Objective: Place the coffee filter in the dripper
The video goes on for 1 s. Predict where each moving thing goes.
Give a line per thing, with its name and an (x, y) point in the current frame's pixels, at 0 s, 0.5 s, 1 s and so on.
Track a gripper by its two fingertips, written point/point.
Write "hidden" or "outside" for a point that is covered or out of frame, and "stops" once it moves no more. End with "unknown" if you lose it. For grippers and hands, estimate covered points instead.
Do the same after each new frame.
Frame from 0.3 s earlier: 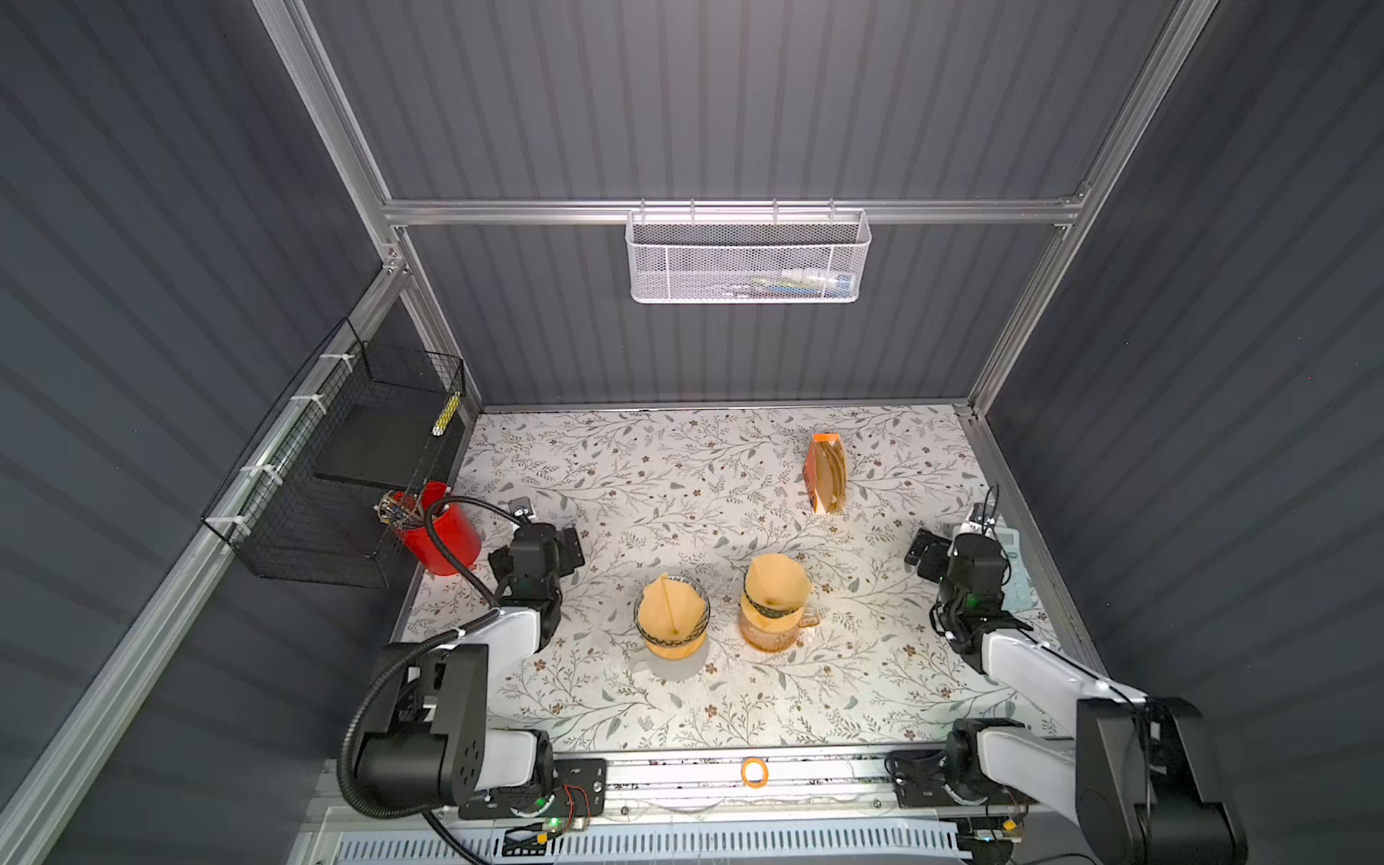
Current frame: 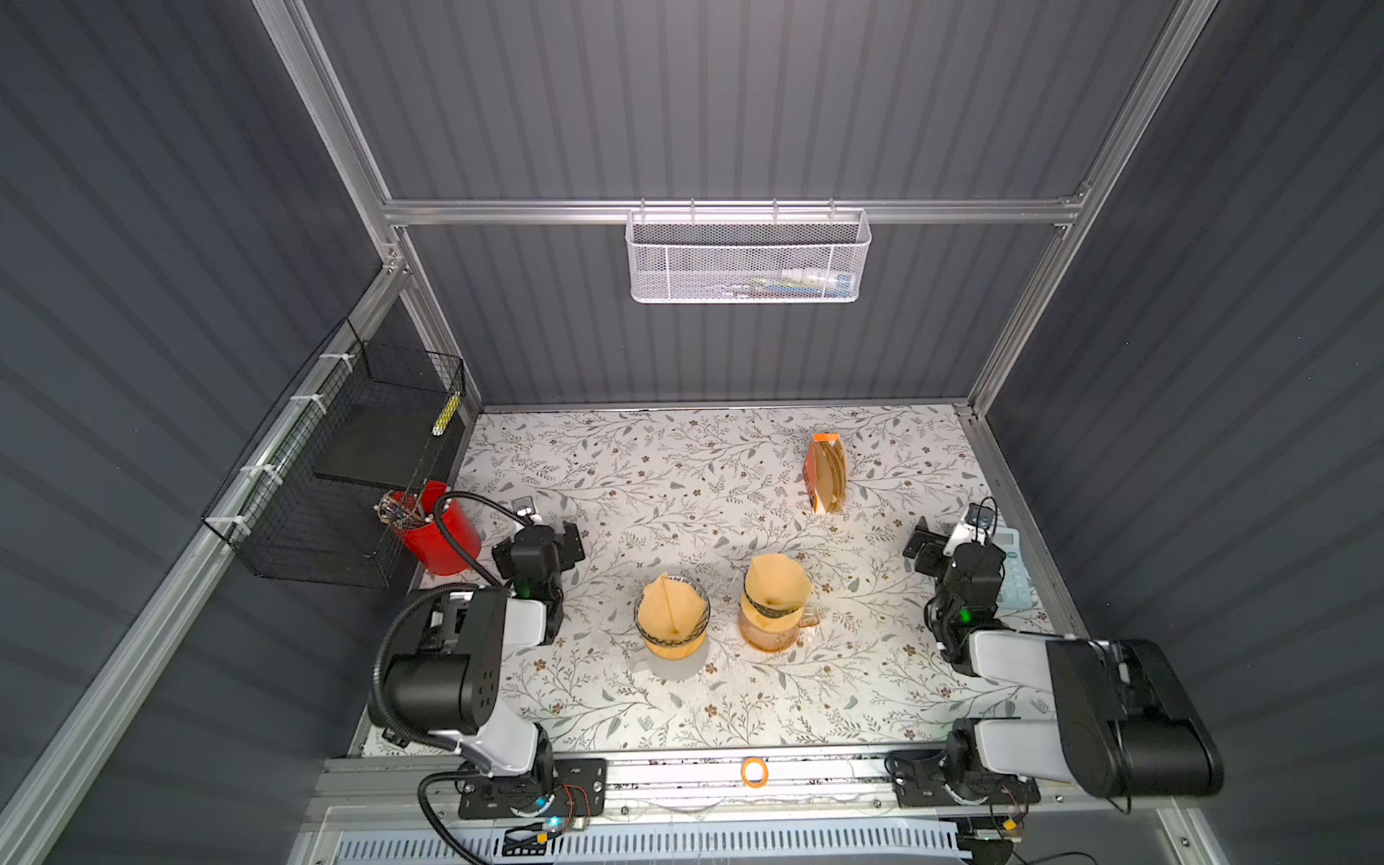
robot's left gripper: (510, 536)/(560, 521) (533, 522)/(582, 516) (535, 522)/(584, 516)

